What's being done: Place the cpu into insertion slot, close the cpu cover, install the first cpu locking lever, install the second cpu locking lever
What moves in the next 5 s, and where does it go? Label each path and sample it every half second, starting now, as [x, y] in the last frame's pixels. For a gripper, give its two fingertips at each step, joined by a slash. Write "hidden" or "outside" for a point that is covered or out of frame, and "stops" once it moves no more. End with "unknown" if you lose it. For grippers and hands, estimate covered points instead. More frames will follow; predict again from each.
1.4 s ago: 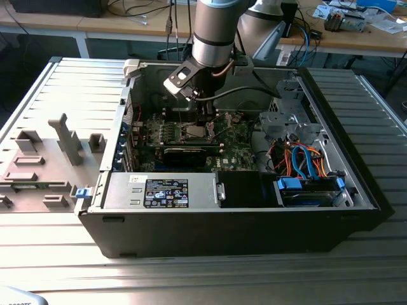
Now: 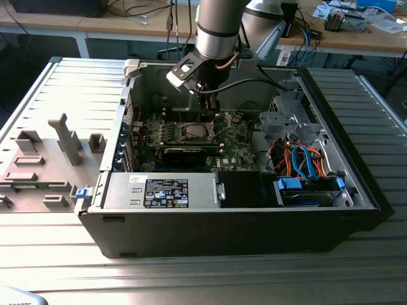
gripper: [204, 120]/[204, 120] [204, 118]/[204, 118] [205, 118]/[205, 118] [206, 117]/[206, 117] [207, 117]/[207, 117] [208, 116]/[208, 116] [210, 115]/[210, 115] [211, 114]/[211, 113] [212, 112]/[212, 112] [213, 111]/[213, 111] [215, 111]/[215, 111]

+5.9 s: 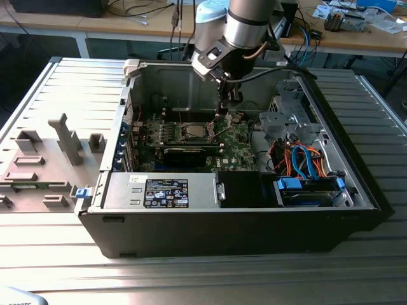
gripper: [221, 113]/[221, 113] [223, 115]/[223, 115] [230, 115]/[230, 115] [235, 116]/[234, 116] [238, 117]/[238, 117] [237, 119]/[237, 118] [237, 119]/[237, 119] [237, 119]/[237, 119] [234, 119]/[234, 119] [231, 119]/[231, 119] [227, 119]/[227, 119]

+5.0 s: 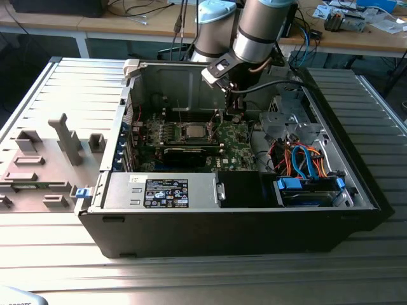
metal CPU socket cover: [216, 122] [214, 122] [212, 122] [211, 122] [209, 121] [208, 121] [207, 122] stops
gripper: [227, 119]/[227, 119] [222, 119]/[222, 119] [218, 119]/[218, 119] [215, 119]/[215, 119] [212, 119]/[212, 119] [210, 119]/[210, 119] [208, 119]/[208, 119] [206, 119]/[206, 119] stops

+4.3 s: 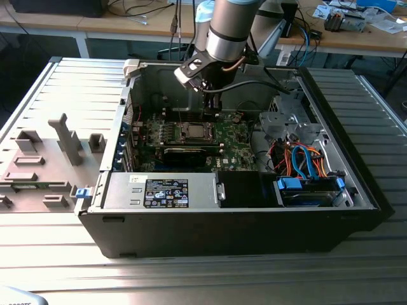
metal CPU socket cover: [205, 122] [205, 122] [204, 122] [203, 123] [202, 123] [201, 123] [200, 124] stops
gripper: [206, 119]/[206, 119] [204, 119]/[204, 119] [203, 119]/[203, 119] [202, 119]/[202, 119] [199, 119]/[199, 119] [196, 119]/[196, 119] [195, 119]/[195, 119] [194, 119]/[194, 119] [192, 119]/[192, 119] stops

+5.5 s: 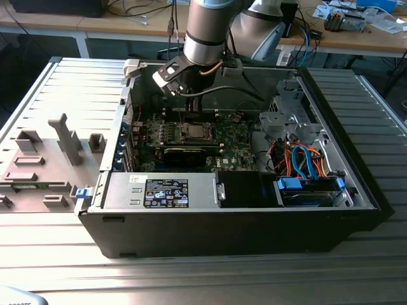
gripper: [189, 122]/[189, 122] [190, 126]/[190, 126] [190, 129]/[190, 129] [190, 131]/[190, 131] [190, 132]/[190, 132] [190, 129]/[190, 129] [190, 130]/[190, 130] [190, 131]/[190, 131] [189, 132]/[189, 132] [189, 132]/[189, 131] [191, 128]/[191, 128]

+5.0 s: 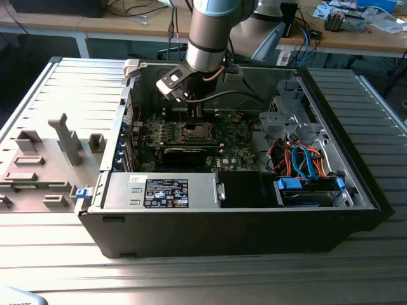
gripper: [191, 128]/[191, 128] [195, 128]/[195, 128] [196, 123]/[196, 123] stops

